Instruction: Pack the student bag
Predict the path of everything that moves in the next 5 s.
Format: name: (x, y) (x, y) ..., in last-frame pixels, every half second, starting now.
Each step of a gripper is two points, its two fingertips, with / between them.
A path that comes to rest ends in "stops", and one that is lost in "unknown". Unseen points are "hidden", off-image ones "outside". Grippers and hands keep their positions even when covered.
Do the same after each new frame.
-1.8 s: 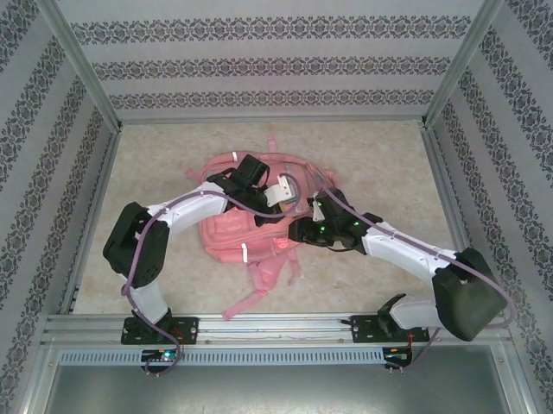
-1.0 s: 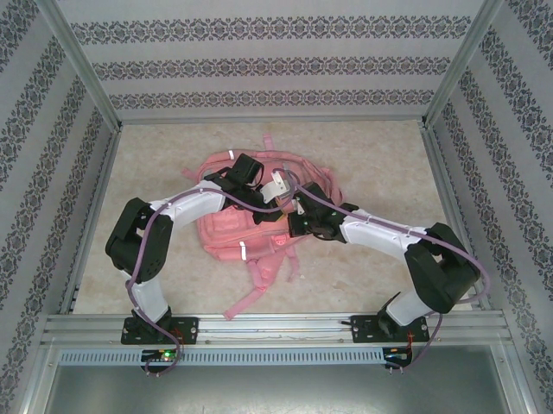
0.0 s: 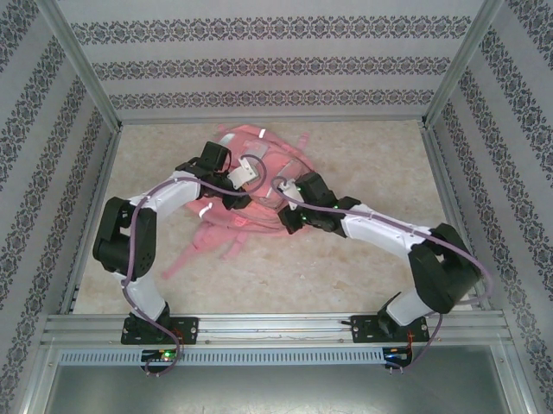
pink backpack: (251, 182) (265, 180) (266, 181) (266, 182) (265, 185) (266, 185) (266, 185) (265, 186) (264, 187) (266, 188) (269, 188)
robot's left gripper: (244, 193)/(248, 199) (227, 194)/(239, 192) (240, 209)/(251, 200) (241, 204)/(251, 194) (247, 206)/(251, 202) (247, 209)/(258, 199) (244, 216)/(254, 207) (252, 210)/(252, 210) (233, 204)/(233, 203) (225, 188)/(228, 186) (212, 205)/(222, 197)
robot's right gripper: (281, 216)/(281, 216) (268, 220)/(268, 220) (267, 224)/(267, 224) (264, 226)/(264, 226) (264, 228)/(264, 228) (265, 230)/(265, 230) (266, 229)/(266, 229) (271, 229)/(271, 229) (291, 218)/(291, 218) (276, 220)/(276, 220) (259, 229)/(259, 229)

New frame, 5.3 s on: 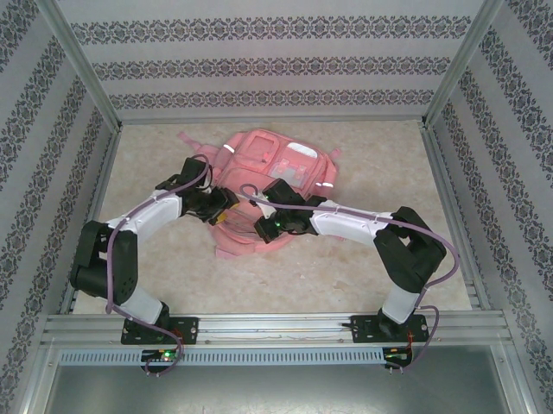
robot's left gripper: (226, 215)/(236, 205) (237, 211)/(238, 210) (232, 204)/(232, 204) (229, 190)/(238, 186) (224, 214)/(236, 207) (243, 213)/(246, 210) (233, 207)/(233, 207) (224, 200)/(242, 195) (166, 175)/(199, 176) (157, 205)/(187, 204) (164, 195)/(193, 196)
robot's right gripper: (258, 230)/(258, 230) (258, 231)/(258, 231) (286, 222)/(286, 222) (275, 226)/(275, 226) (264, 232)/(264, 232) (264, 233)/(264, 233) (275, 228)/(275, 228) (281, 229)/(292, 221) (342, 175)/(375, 173) (356, 209)/(386, 209) (357, 192)/(386, 193)

